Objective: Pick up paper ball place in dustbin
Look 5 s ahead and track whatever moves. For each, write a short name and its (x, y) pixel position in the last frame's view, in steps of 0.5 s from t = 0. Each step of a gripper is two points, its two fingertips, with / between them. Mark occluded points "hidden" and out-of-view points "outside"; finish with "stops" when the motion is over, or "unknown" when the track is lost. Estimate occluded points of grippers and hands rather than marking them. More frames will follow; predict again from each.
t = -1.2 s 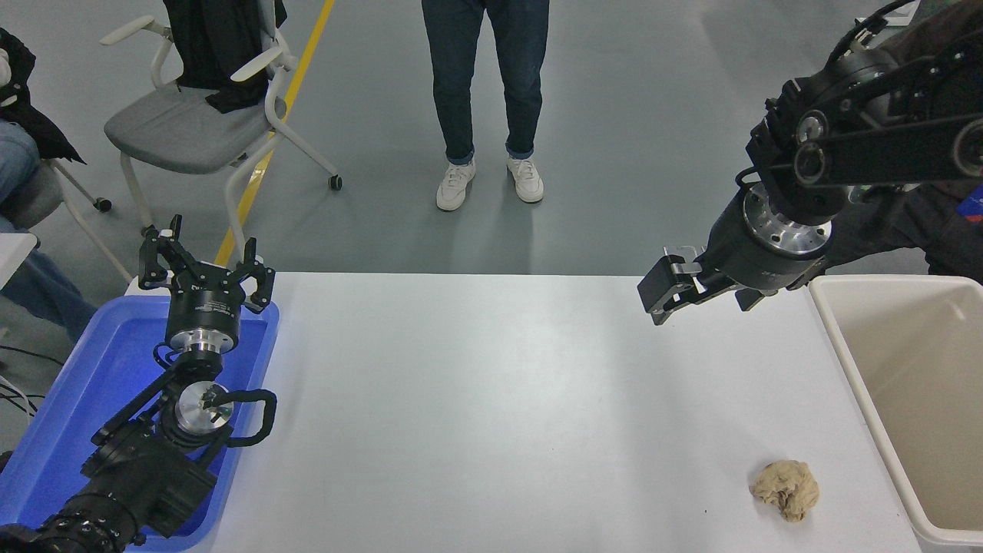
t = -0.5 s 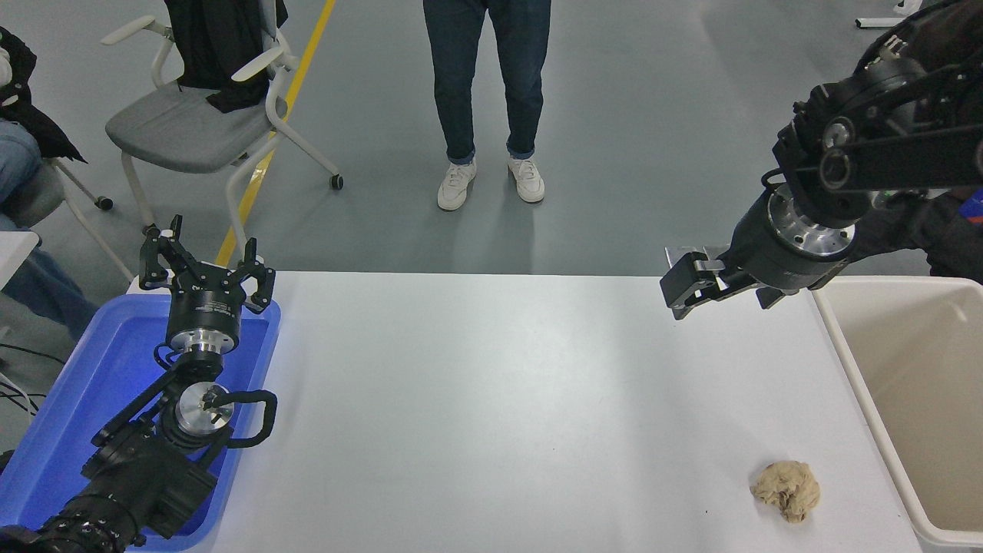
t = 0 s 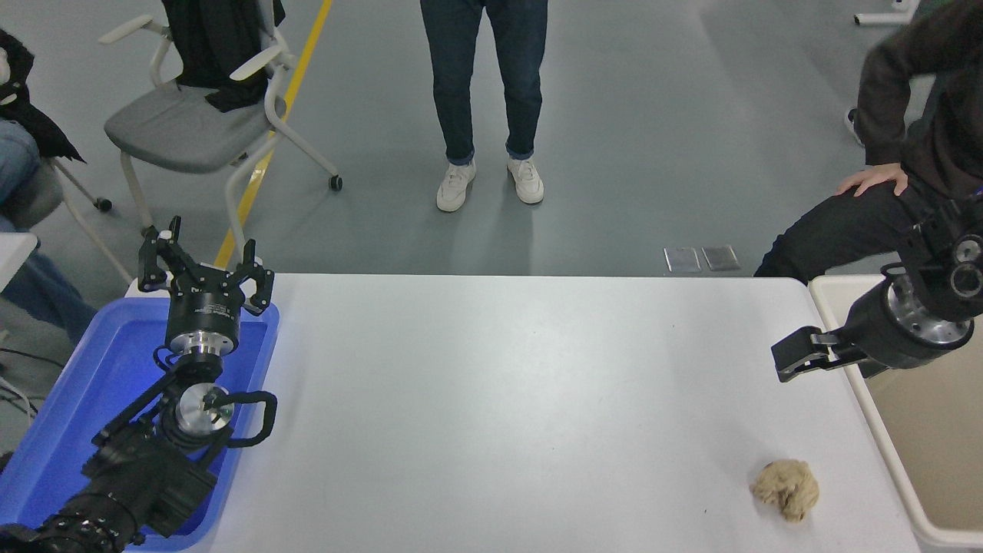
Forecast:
crumpled brown paper ball: (785, 488) (785, 488) (786, 489) (790, 488) (831, 437) (888, 359) (935, 299) (981, 292) hidden (969, 376) hidden
robot's right gripper: (782, 371)/(858, 369) (784, 455)/(852, 464) (772, 475)/(836, 486) (783, 482)/(783, 482) (818, 452)/(818, 452) (877, 348)/(877, 348) (912, 292)/(912, 292) outside outside (939, 384)/outside (906, 393)/outside

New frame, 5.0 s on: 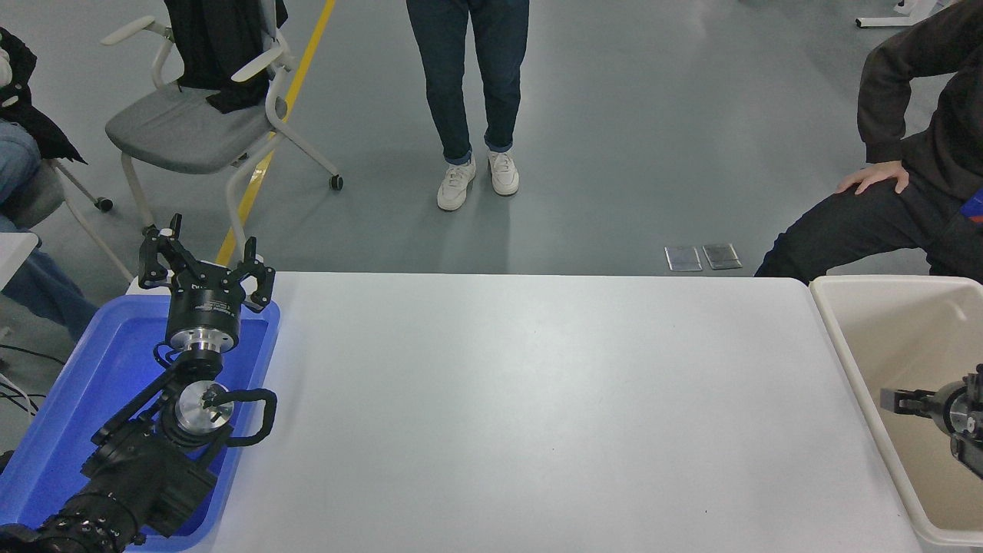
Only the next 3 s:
robot's right gripper: (906, 393)/outside (867, 336)/(939, 345) (771, 213)/(815, 250) (742, 134)/(730, 197) (752, 171)/(709, 221) (754, 219)/(702, 258) (746, 232)/(692, 265)

